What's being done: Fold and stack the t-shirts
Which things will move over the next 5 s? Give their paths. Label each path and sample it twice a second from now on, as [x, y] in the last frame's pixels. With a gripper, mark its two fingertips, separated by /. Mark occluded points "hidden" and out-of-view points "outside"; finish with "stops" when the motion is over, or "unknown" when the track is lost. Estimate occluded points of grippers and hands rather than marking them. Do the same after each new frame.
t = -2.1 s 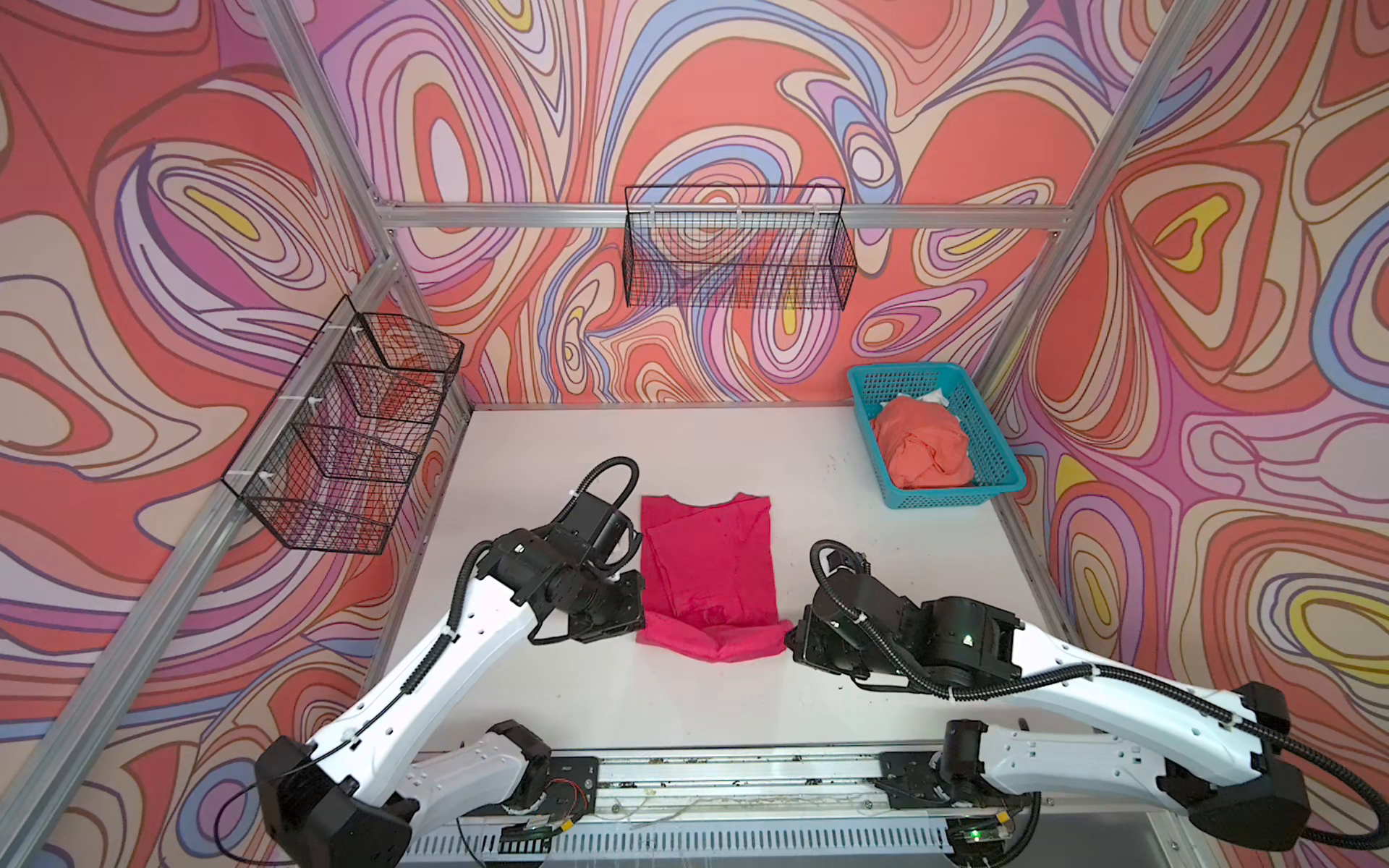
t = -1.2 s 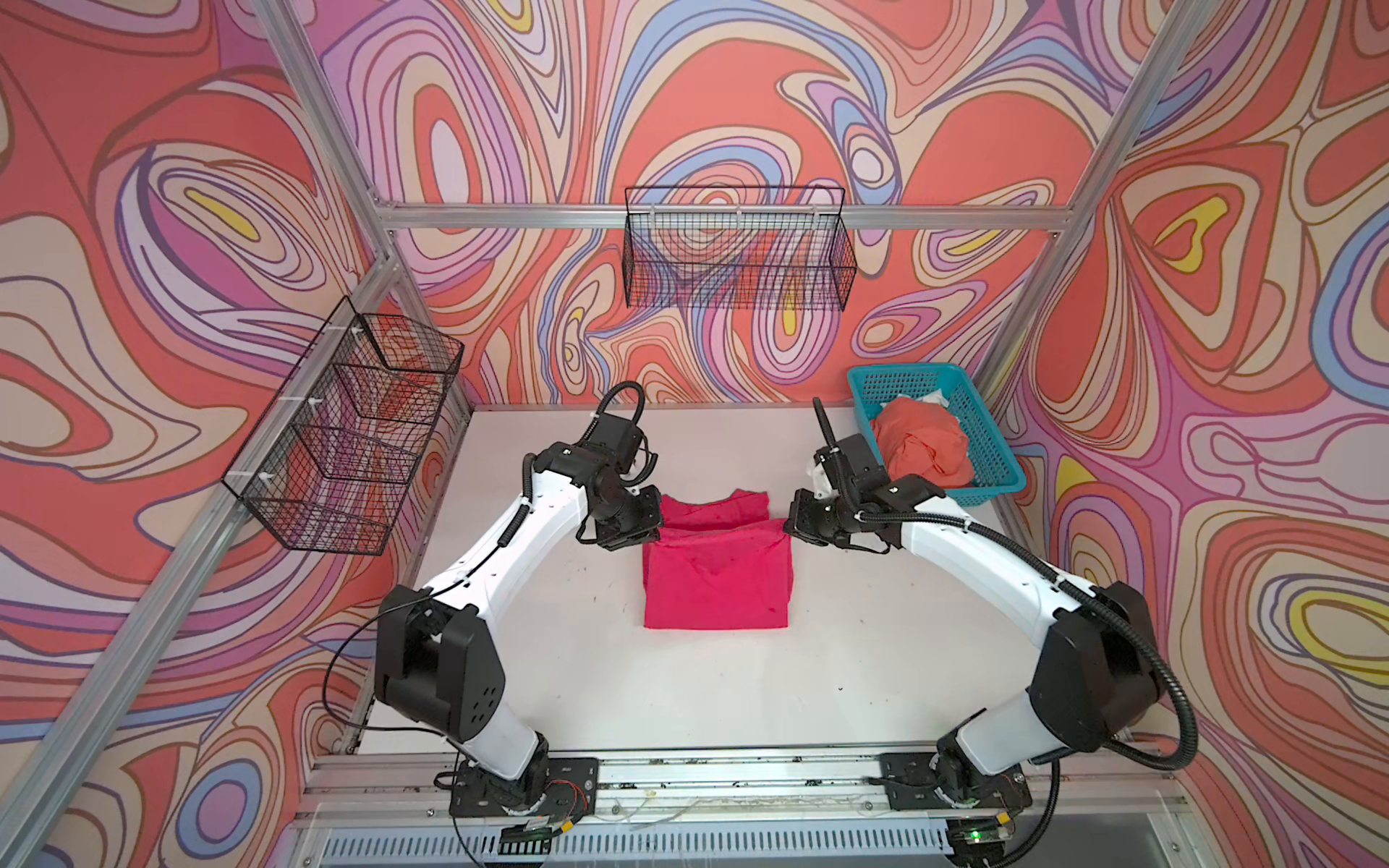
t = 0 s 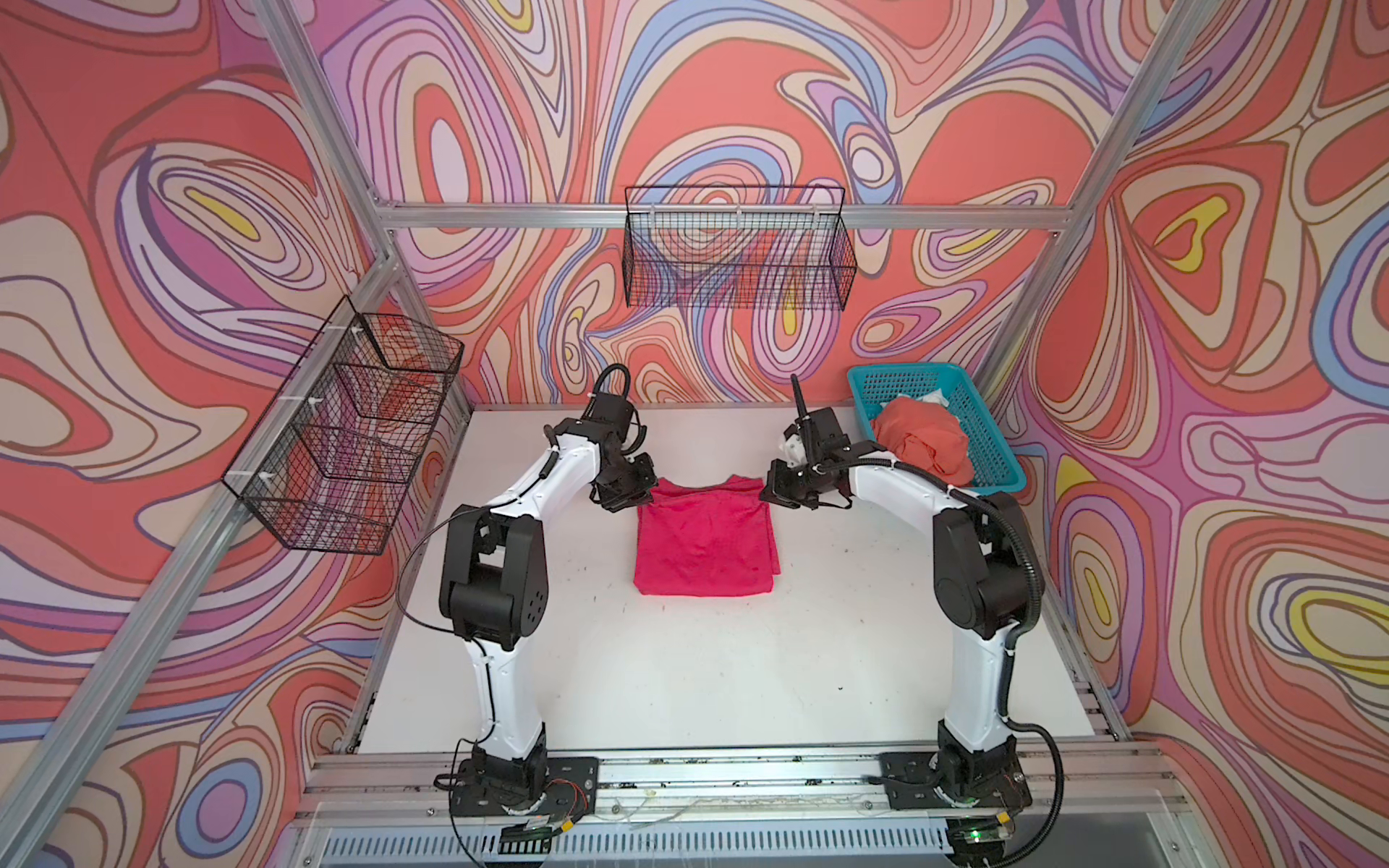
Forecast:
magenta t-shirt: [705, 536] [705, 521] [699, 514] [697, 512] [692, 505] [690, 502] stops
robot's left gripper: [651, 500]/[651, 499] [647, 489]/[648, 489] [642, 480]/[642, 480] [641, 487]/[641, 487] [621, 479]/[644, 467] [632, 480]/[660, 466] [640, 477]/[661, 464] [639, 478]/[665, 459] [640, 529]/[665, 508] stops
robot's right gripper: [762, 496]/[762, 496] [756, 467]/[756, 467] [749, 457]/[749, 457] [739, 462]/[739, 462] [728, 449]/[745, 456] [717, 455]/[733, 461] [709, 455]/[722, 460] [718, 456]/[732, 462] [692, 518]/[702, 522] [716, 530]/[725, 535] [742, 522]/[755, 528]

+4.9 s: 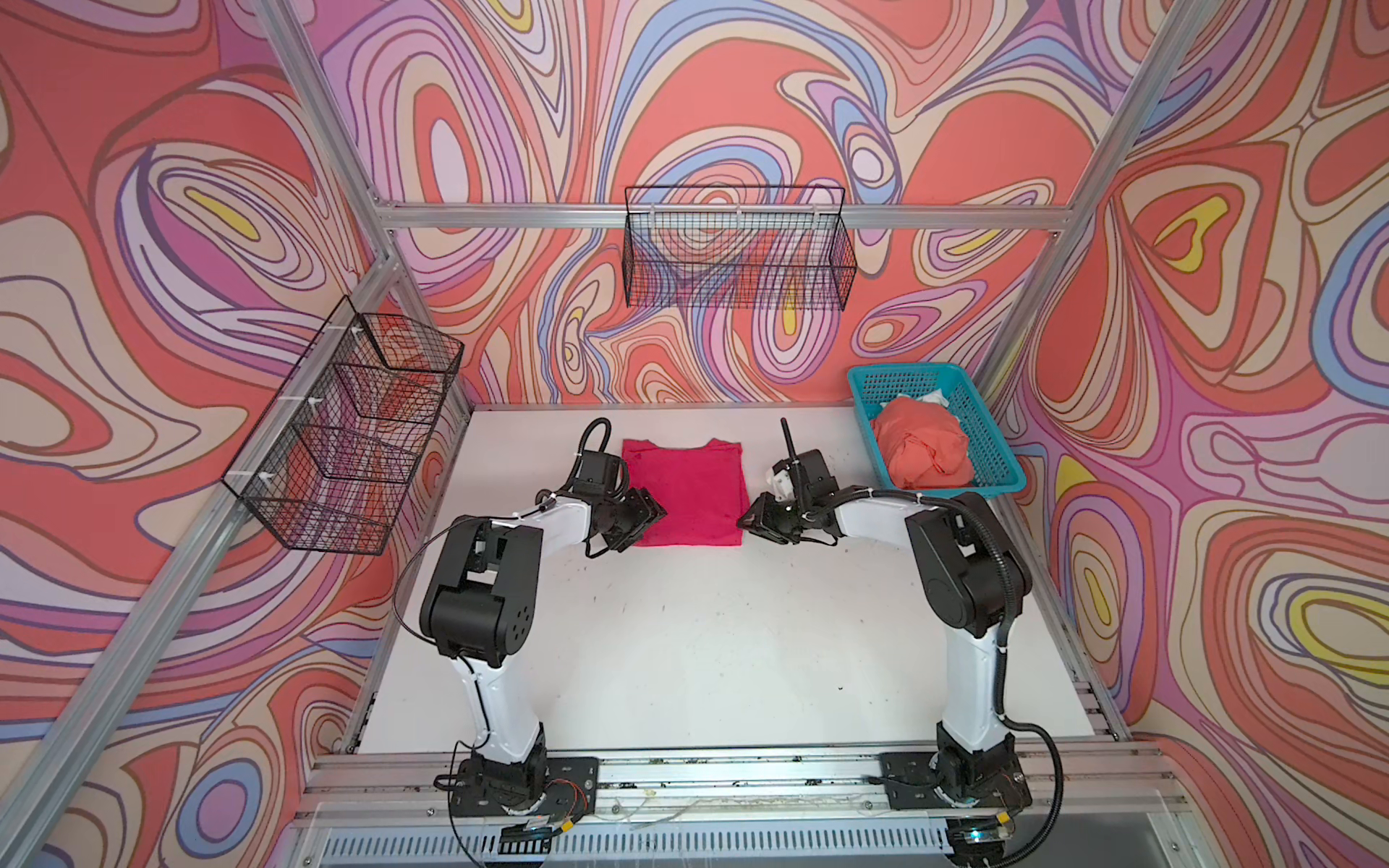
magenta t-shirt: [684, 495] [684, 495] [684, 495] [684, 495] [690, 495] [674, 517] [586, 551] [543, 562] [517, 564] stops
robot's left gripper: [643, 533]/[665, 513] [669, 480]/[708, 466] [603, 494]/[645, 488] [614, 493]/[647, 487] [641, 500]/[655, 496] [636, 528]/[637, 527] [536, 536]/[538, 535] [483, 559]/[485, 559] [453, 552]/[480, 554] [493, 528]/[545, 529] [516, 532]/[570, 527]
robot's right gripper: [737, 523]/[748, 529] [755, 490]/[776, 498] [762, 499]/[784, 507] [762, 495]/[785, 502] [762, 492]/[784, 499] [762, 495]/[784, 503] [760, 500]/[783, 508] [758, 494]/[780, 502] [756, 494]/[778, 502] [766, 502]/[792, 507] [831, 495]/[879, 498]

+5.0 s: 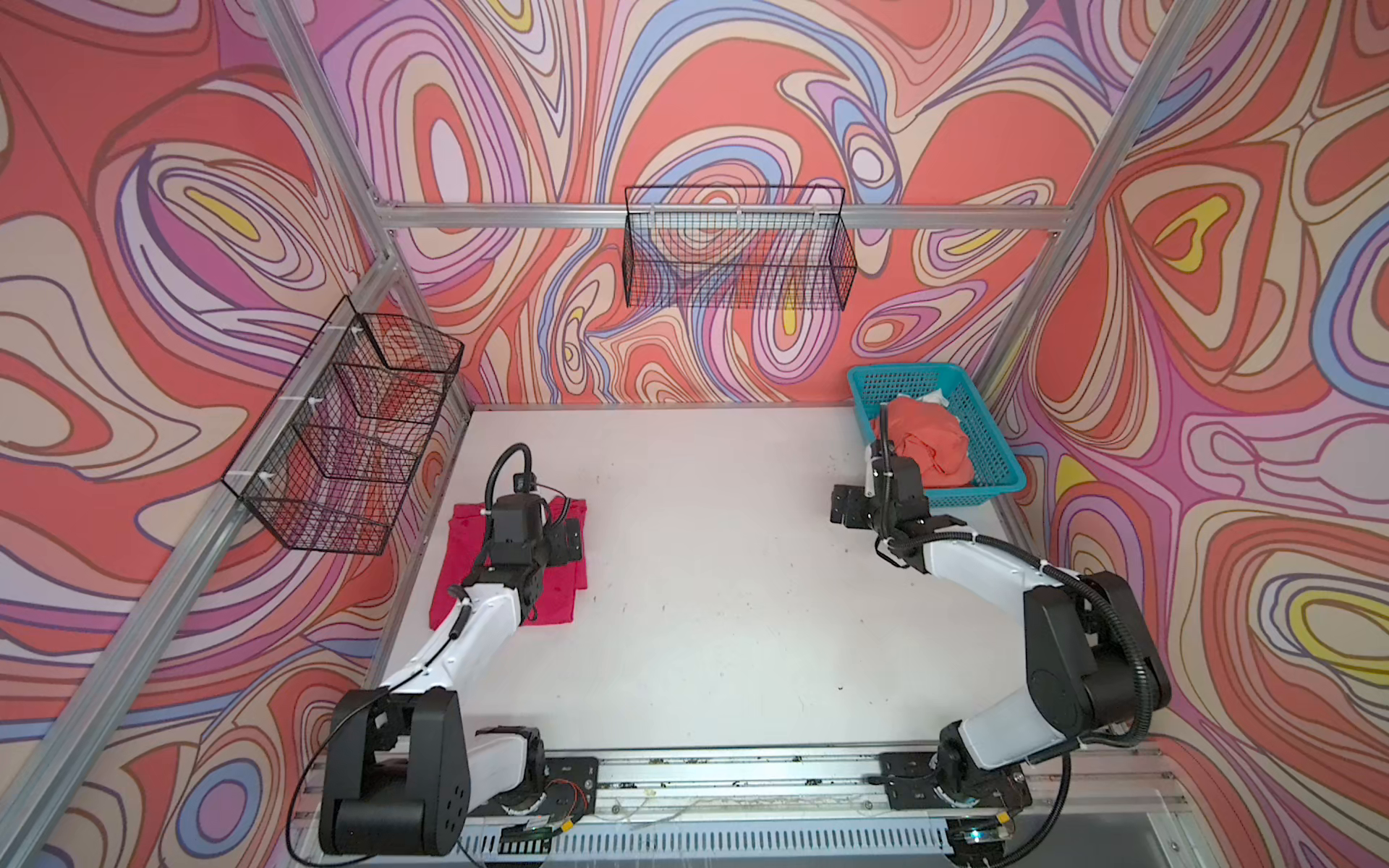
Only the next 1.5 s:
robot's right gripper: [831, 495]/[879, 498] [869, 513]/[920, 518] [877, 508]/[928, 516] unknown

